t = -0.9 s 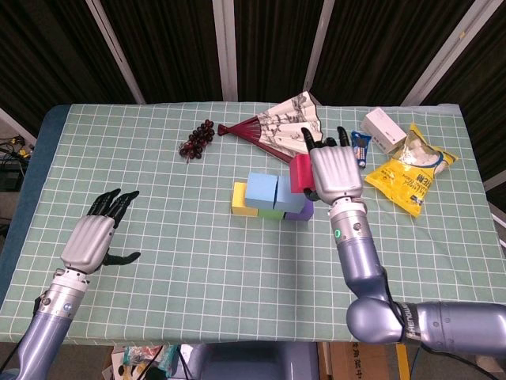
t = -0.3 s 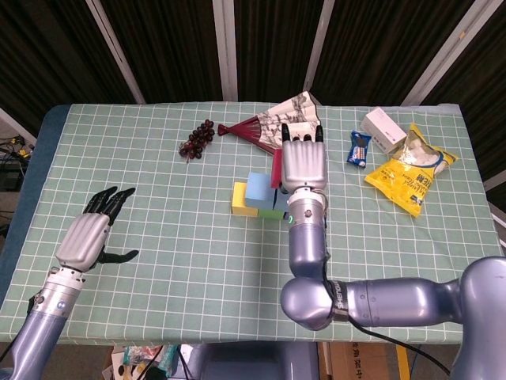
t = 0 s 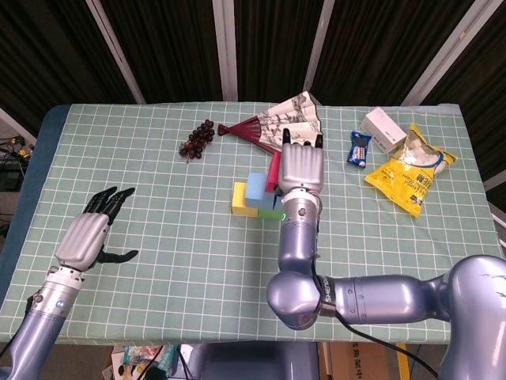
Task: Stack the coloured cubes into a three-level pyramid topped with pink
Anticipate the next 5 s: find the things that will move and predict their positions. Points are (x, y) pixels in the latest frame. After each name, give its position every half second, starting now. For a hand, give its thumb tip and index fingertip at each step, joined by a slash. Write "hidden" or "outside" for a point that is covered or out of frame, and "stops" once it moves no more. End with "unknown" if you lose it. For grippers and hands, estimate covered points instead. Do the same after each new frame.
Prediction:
pink cube: (285, 174) (279, 182) stops
right robot hand: (279, 189)/(286, 129) (273, 195)/(279, 137) (272, 195)/(275, 136) (274, 195)/(275, 137) (276, 196)/(277, 138) (276, 196)/(277, 138) (275, 196)/(275, 139) (275, 196)/(276, 139) (275, 197)/(276, 140) (273, 199)/(272, 140) (272, 201)/(271, 143)

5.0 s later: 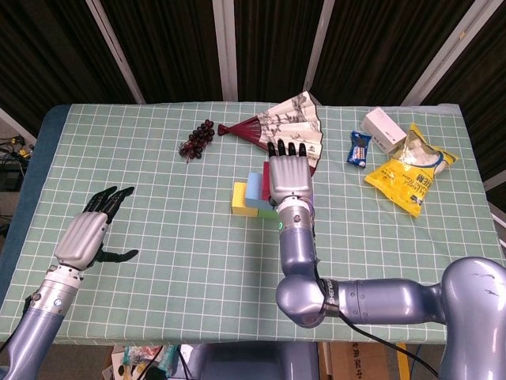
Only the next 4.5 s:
left robot hand: (138, 252)/(134, 188) (138, 252)/(134, 188) (139, 253)/(135, 189) (139, 253)/(135, 189) (139, 253)/(136, 190) (139, 253)/(136, 190) (138, 252)/(134, 189) (135, 249)/(130, 186) (121, 249)/(114, 189) (74, 265)/(56, 207)
right robot hand: (272, 200)/(270, 142) (278, 203)/(276, 145) (285, 203)/(283, 146) (285, 203)/(283, 146) (285, 203)/(284, 146) (285, 203)/(284, 146) (290, 203)/(290, 147) (315, 203)/(315, 143) (399, 224)/(414, 164) (450, 276)/(470, 222)

